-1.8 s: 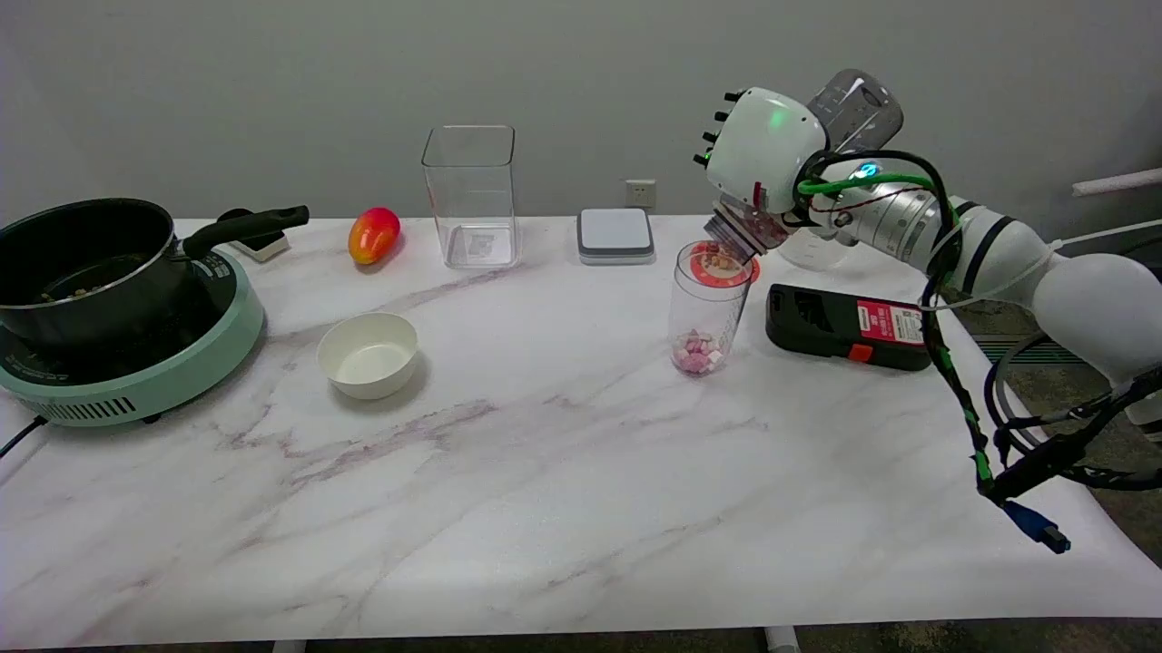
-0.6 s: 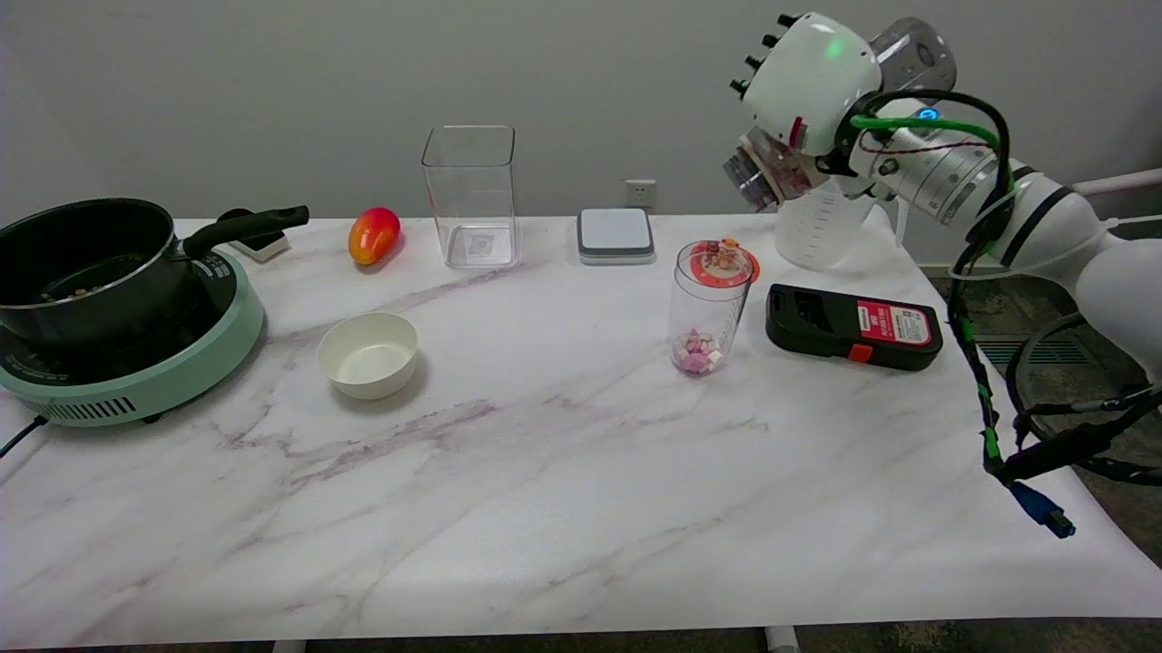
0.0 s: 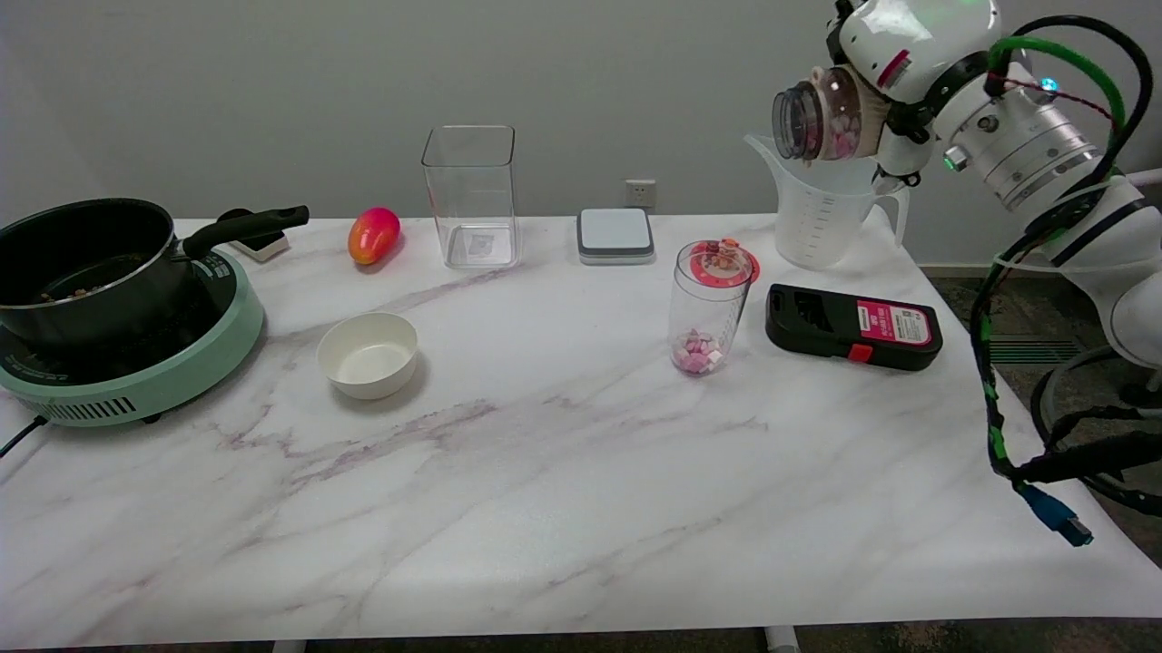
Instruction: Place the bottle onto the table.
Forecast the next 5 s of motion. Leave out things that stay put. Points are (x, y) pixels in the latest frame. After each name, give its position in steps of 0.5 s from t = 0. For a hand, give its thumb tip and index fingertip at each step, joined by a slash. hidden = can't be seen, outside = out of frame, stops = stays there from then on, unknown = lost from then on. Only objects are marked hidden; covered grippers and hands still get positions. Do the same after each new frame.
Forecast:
translucent bottle with beige sleeve: (879, 107) (830, 93) (790, 76) (810, 147) (817, 219) (787, 282) (735, 313) (683, 345) (628, 336) (590, 332) (563, 331)
white five-fingered robot hand: (861, 181)/(832, 54) (795, 180)/(784, 54) (739, 152)/(763, 45) (753, 212)/(777, 100) (753, 276)/(784, 172) (718, 346)/(762, 239) (669, 379)/(712, 272) (619, 412)/(663, 305) (574, 398)/(604, 301) (541, 391)/(565, 300) (517, 390)/(538, 301)

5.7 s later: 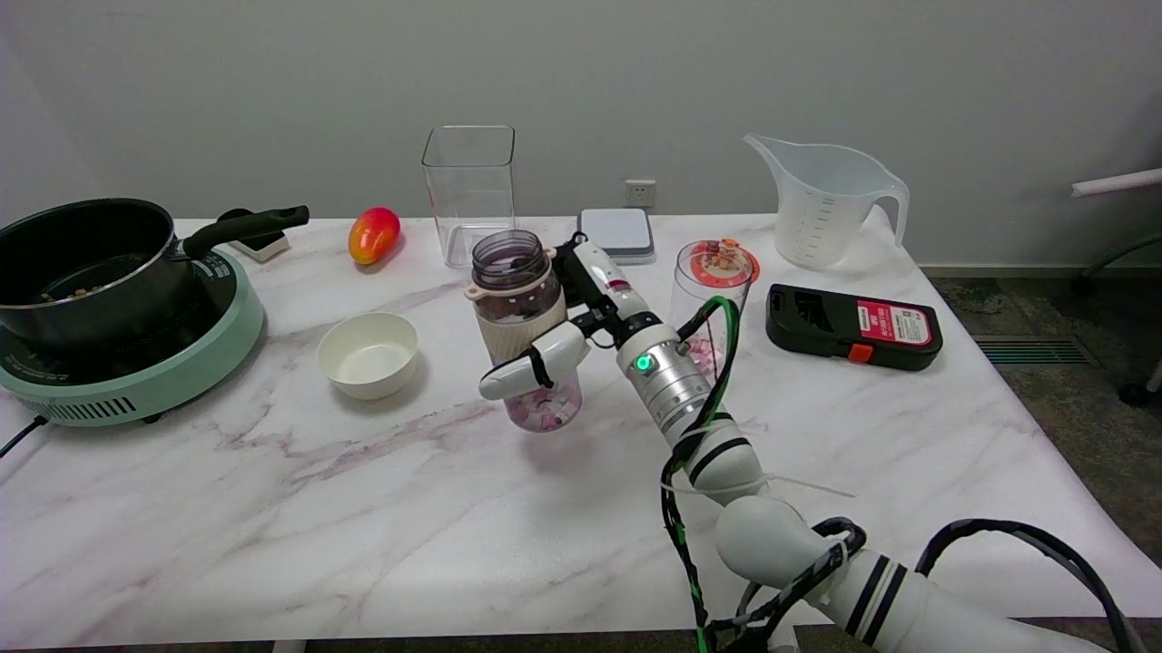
translucent bottle with beige sleeve: (525, 330) (523, 347) (524, 359) (527, 367) (531, 378) (536, 384) stops
white five-fingered robot hand: (483, 388)/(501, 303) (482, 410)/(500, 318) (482, 426)/(500, 330) (485, 434)/(505, 338) (487, 443)/(509, 346) (491, 439)/(513, 347) (494, 440)/(516, 343) (506, 434)/(517, 309) (512, 447)/(528, 296) (539, 453)/(553, 278) (576, 431)/(585, 236)

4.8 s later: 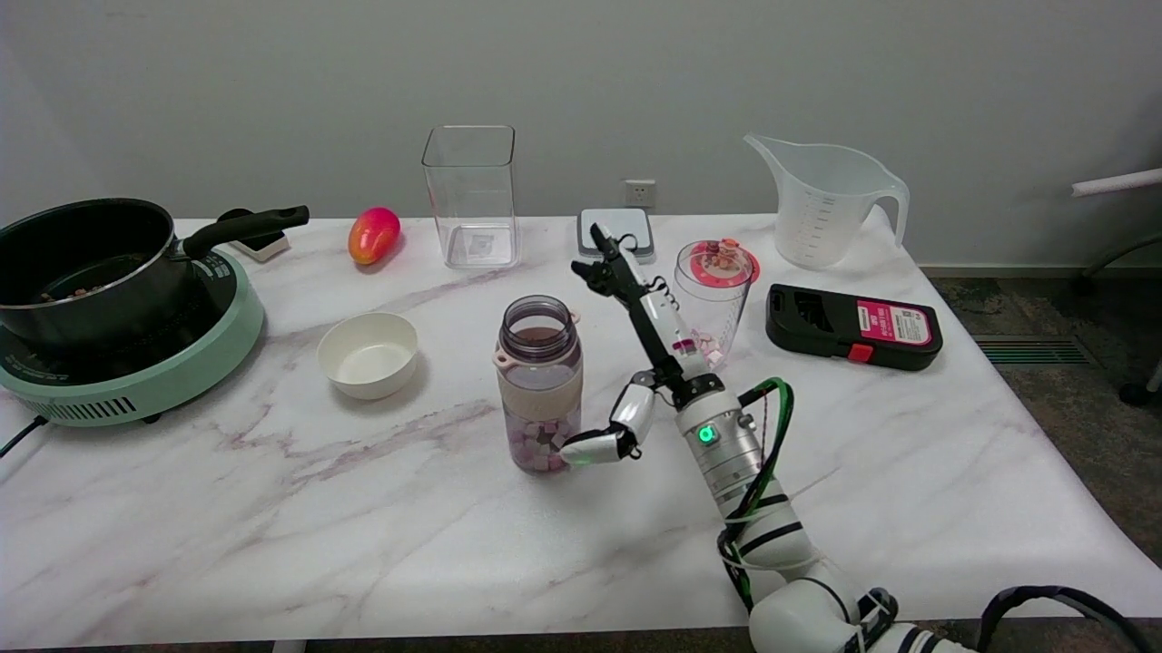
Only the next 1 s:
white five-fingered robot hand: (561, 452)/(572, 265) (587, 386)/(601, 191) (687, 208)/(716, 153)

